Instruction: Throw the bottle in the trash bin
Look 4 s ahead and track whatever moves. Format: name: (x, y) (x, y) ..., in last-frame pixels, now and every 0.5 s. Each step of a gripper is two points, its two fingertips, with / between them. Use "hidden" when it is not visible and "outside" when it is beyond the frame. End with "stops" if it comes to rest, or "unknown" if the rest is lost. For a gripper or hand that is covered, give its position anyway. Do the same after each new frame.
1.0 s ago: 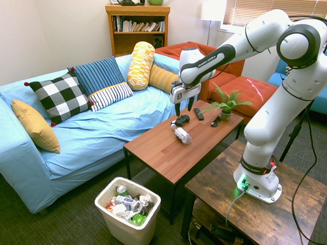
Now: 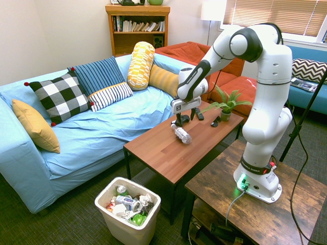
clear plastic bottle: (182, 134) (183, 134) (183, 134) (183, 134) (179, 131) (162, 139) (144, 164) (137, 181) (135, 191)
robot gripper: (181, 127)/(192, 120) (180, 132)/(190, 127) (179, 138)/(189, 133) (179, 138)/(188, 134) (175, 135)/(183, 130) (158, 144)/(165, 137) (138, 168)/(144, 160) (128, 180)/(135, 170) (124, 182)/(132, 169)

